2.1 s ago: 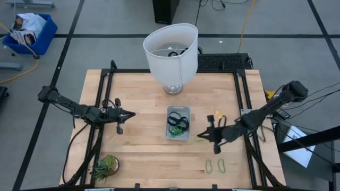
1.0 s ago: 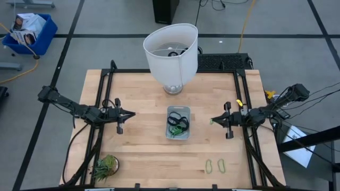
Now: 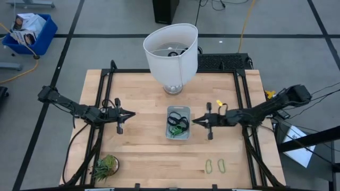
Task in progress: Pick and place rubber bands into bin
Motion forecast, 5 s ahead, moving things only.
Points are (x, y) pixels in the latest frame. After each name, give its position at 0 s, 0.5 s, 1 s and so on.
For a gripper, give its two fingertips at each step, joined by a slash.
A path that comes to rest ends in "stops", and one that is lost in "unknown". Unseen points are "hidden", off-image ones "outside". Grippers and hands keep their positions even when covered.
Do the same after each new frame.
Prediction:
green rubber band: (194, 123) (188, 125) (181, 127) (177, 129) stops
robot's right gripper: (192, 121)/(192, 121) (177, 122)/(177, 122) (178, 126)/(178, 119) (186, 123)/(186, 122) (201, 143)/(201, 143) (211, 151)/(211, 151) (213, 162)/(213, 162) (211, 165)/(210, 159) (208, 166)/(206, 159) (208, 166)/(207, 160) (211, 164)/(211, 164)

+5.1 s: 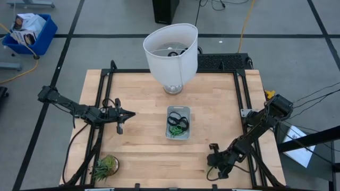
green rubber band: (209, 167) (209, 168) (209, 168) (209, 168) (209, 168) (207, 165) (204, 156) (205, 142) (202, 133) (188, 128) (181, 128)
robot's right gripper: (210, 163)/(210, 163) (204, 162)/(204, 162) (209, 166)/(207, 161) (211, 167)/(208, 159) (209, 165)/(208, 162) (207, 160)/(207, 160) (205, 150)/(205, 150) (205, 137)/(205, 137) (204, 129)/(204, 129) (188, 124)/(188, 124) (181, 123)/(181, 123)

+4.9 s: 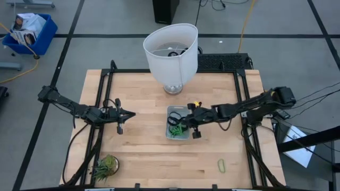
robot's right gripper: (181, 123)/(181, 123) (182, 125)/(181, 120) (184, 126)/(183, 122) (199, 128)/(199, 128) (205, 136)/(205, 136) (209, 132)/(209, 132) (214, 150)/(214, 150) (217, 157)/(217, 157) (222, 165)/(221, 159) (221, 163)/(220, 158) (221, 161)/(221, 161)

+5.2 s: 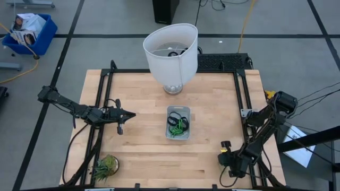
green rubber band: (222, 166) (212, 159) (209, 149) (205, 141) (196, 134) (186, 128) (183, 126) stops
robot's right gripper: (220, 161)/(220, 161) (212, 155)/(212, 155) (209, 143)/(209, 143) (208, 134)/(208, 134) (194, 130)/(194, 130) (182, 123)/(182, 123) (180, 124)/(180, 121) (183, 123)/(182, 118) (193, 116)/(193, 115) (204, 117)/(204, 117) (208, 109)/(208, 109)

